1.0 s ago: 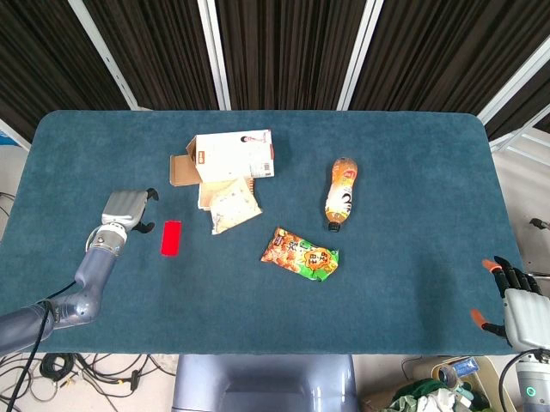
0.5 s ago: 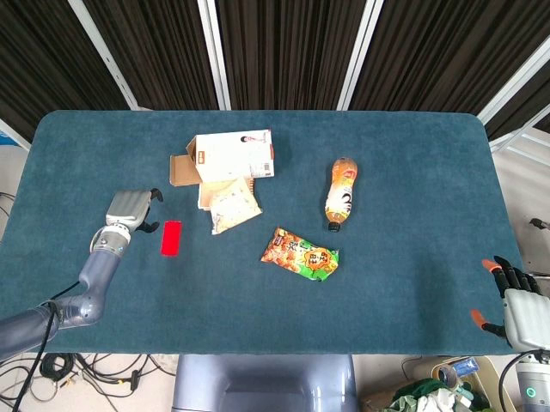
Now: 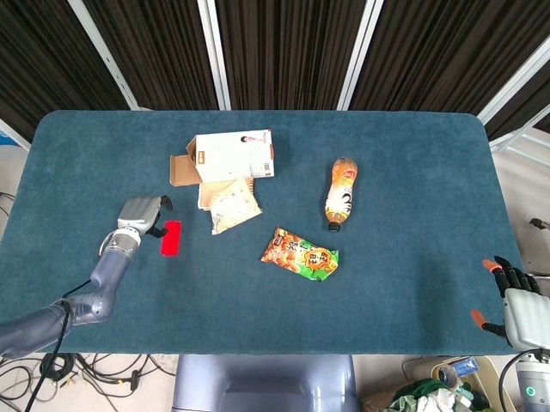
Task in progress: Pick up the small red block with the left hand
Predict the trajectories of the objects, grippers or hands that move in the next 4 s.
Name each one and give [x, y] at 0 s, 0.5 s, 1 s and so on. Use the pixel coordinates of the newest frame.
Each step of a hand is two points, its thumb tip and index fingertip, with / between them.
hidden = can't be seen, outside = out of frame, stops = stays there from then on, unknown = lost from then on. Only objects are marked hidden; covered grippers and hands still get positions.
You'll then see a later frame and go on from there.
left robot hand: [166, 229]/[171, 209] [172, 232]/[177, 214] [173, 229]/[178, 218] [167, 231]/[172, 225] [163, 228]/[166, 223] [167, 229]/[171, 220] [168, 230]/[171, 222] stops

